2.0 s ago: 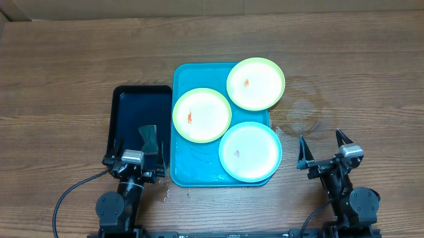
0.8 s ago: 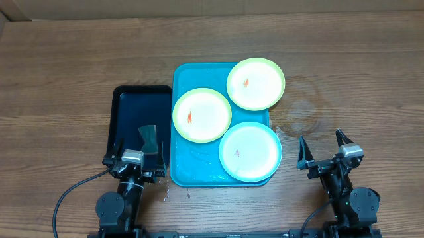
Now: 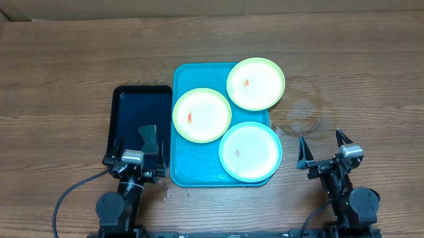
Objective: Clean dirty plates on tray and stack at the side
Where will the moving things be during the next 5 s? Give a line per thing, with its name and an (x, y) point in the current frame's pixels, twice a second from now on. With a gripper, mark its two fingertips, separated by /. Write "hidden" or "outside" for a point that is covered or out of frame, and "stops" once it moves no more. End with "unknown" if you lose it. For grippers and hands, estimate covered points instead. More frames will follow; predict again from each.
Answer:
robot's left gripper: (124, 137)/(160, 142) (124, 137)/(160, 142) (124, 137)/(160, 142) (124, 137)/(160, 142) (124, 137)/(160, 142) (124, 137)/(160, 142) (124, 137)/(160, 142) (124, 138)/(160, 142) (130, 137)/(165, 144) (107, 125)/(150, 133) (111, 101)/(151, 102)

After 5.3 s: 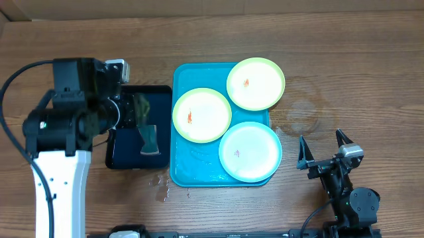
robot's left gripper: (129, 107)/(147, 106) (130, 114)/(137, 113) (118, 127)/(152, 117) (145, 132)/(146, 132) (146, 127)/(146, 127) (140, 123)/(141, 123) (145, 128)/(145, 128) (140, 133)/(144, 132) (143, 136)/(145, 135) (144, 136)/(146, 135) (135, 139)/(149, 135)
robot's right gripper: (300, 137)/(336, 131) (300, 137)/(336, 131) (300, 137)/(336, 131) (296, 138)/(329, 130) (302, 125)/(336, 120) (291, 101)/(323, 108) (250, 103)/(263, 106) (224, 107)/(238, 108) (224, 113)/(234, 113) (228, 113)/(232, 113) (231, 115)/(232, 115)

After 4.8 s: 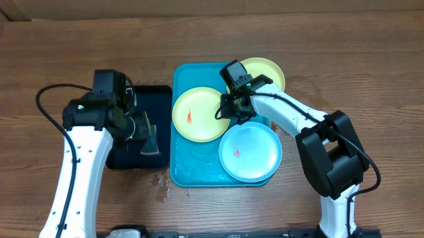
green sponge: (149, 140) (149, 140) (149, 140) (149, 140) (149, 140) (149, 140) (145, 119) (146, 114) (151, 120) (154, 125) (154, 125)
robot's left gripper: (136, 137)/(145, 134) (137, 136)/(147, 133) (143, 140)/(152, 137) (144, 140)/(154, 139) (145, 142)/(153, 141) (144, 144)/(152, 142) (146, 135)/(146, 135) (149, 104)/(149, 104) (151, 122)/(151, 122) (148, 126)/(158, 125) (149, 123)/(158, 123)

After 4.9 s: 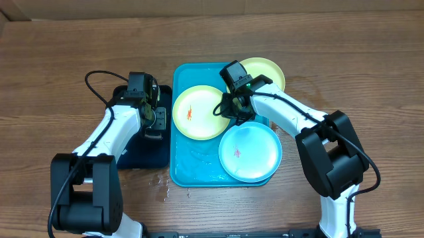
green sponge: (154, 125) (152, 124) (154, 111) (174, 92) (190, 102) (190, 107) (192, 108) (201, 112) (198, 98) (188, 100) (189, 105)
robot's left gripper: (149, 123)/(158, 123) (151, 126)/(155, 126) (147, 101)/(147, 101) (178, 90)/(178, 90) (190, 102)/(190, 102) (191, 108)/(191, 108) (191, 109)/(191, 109) (202, 113)/(202, 113) (193, 96)/(193, 96) (188, 108)/(188, 108) (191, 110)/(191, 110)

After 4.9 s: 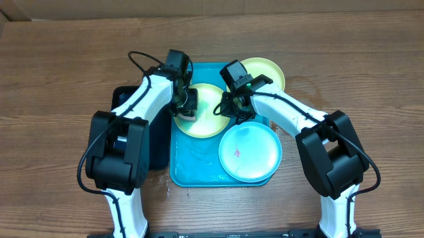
green sponge: (188, 106) (191, 99) (193, 91) (193, 99) (192, 105) (192, 106) (193, 106) (199, 102) (197, 93) (190, 103) (206, 110)
robot's left gripper: (190, 110)/(190, 110) (206, 109)/(206, 109) (194, 91)/(194, 91) (190, 103)/(195, 103) (187, 109)/(194, 109) (186, 107)/(194, 108) (191, 110)/(191, 110) (200, 106)/(200, 106) (200, 91)/(200, 91) (186, 108)/(186, 108) (207, 115)/(207, 115)

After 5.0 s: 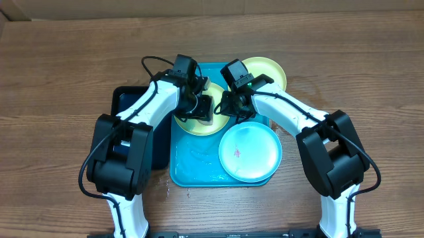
green sponge: (206, 110) (205, 95) (192, 106) (191, 105) (190, 104) (202, 106) (179, 105) (159, 125) (153, 134) (152, 134) (150, 138)
robot's left gripper: (207, 115)/(207, 115) (203, 99)/(203, 99) (190, 109)/(190, 109) (207, 113)/(207, 113) (191, 105)/(192, 105) (202, 115)/(202, 115) (184, 102)/(184, 102) (156, 128)/(156, 128) (149, 141)/(149, 141) (148, 137)/(148, 137) (145, 137)/(148, 137)

